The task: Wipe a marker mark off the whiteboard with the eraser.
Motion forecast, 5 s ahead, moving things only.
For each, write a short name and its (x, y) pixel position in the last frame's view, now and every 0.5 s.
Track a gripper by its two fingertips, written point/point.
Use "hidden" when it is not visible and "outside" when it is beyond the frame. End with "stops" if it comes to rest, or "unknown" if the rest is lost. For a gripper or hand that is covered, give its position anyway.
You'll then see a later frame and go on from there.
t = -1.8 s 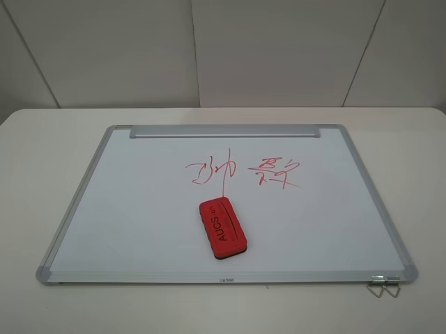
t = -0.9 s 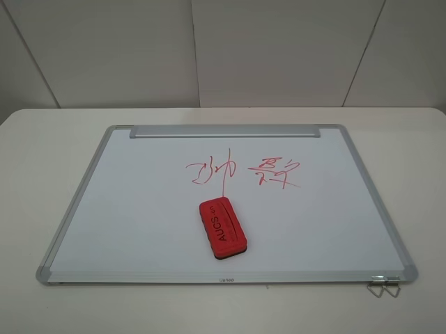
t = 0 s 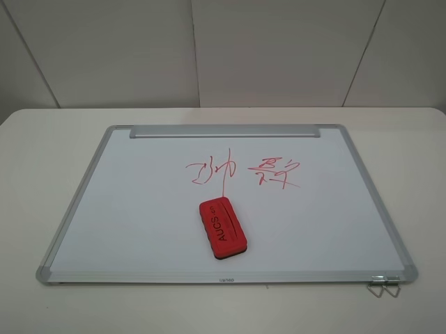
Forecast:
red whiteboard eraser: (223, 228) (223, 228) (223, 228) (223, 228) (223, 228) (223, 228) (223, 228) (224, 227) (226, 227) (222, 220) (203, 183)
black robot gripper: outside outside outside outside (196, 208)/(251, 189) (198, 219)/(252, 200) (196, 225)/(249, 206) (200, 236)/(248, 217) (208, 232)/(241, 220) (205, 225)/(237, 212) (187, 190)/(217, 176)

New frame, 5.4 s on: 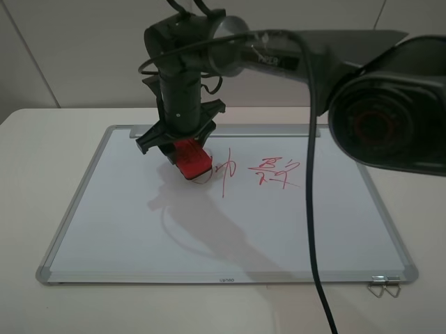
red whiteboard eraser: (187, 154) (183, 171) (191, 170) (217, 156) (228, 150) (224, 152) (225, 162) (240, 192) (234, 194) (233, 168) (232, 151)
black robot gripper: (173, 161)/(201, 146) (170, 178)/(197, 164) (177, 177)/(206, 164) (205, 162)/(232, 151) (216, 156)/(242, 145) (210, 159)/(238, 148) (211, 168)/(239, 157) (225, 199)/(254, 184) (218, 200)/(247, 186) (219, 173)/(247, 163) (218, 155)/(246, 148)

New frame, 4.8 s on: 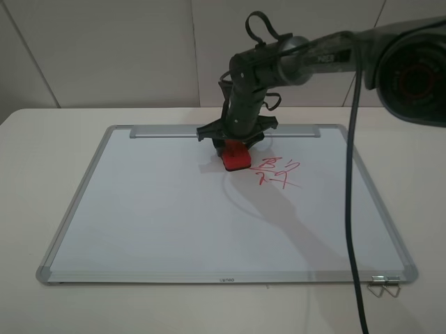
red whiteboard eraser: (233, 150) (221, 158) (175, 186) (199, 170) (224, 157) (247, 147) (274, 158) (304, 185) (335, 212) (334, 219) (333, 225)
black robot gripper: (220, 154)/(247, 147) (207, 163)/(236, 154) (161, 195)/(190, 179) (185, 176)/(214, 164) (209, 163)/(240, 152) (230, 153)/(263, 143) (257, 163)/(290, 154) (287, 188)/(321, 181) (317, 214)/(352, 208) (336, 190)/(385, 188) (350, 171)/(410, 173)

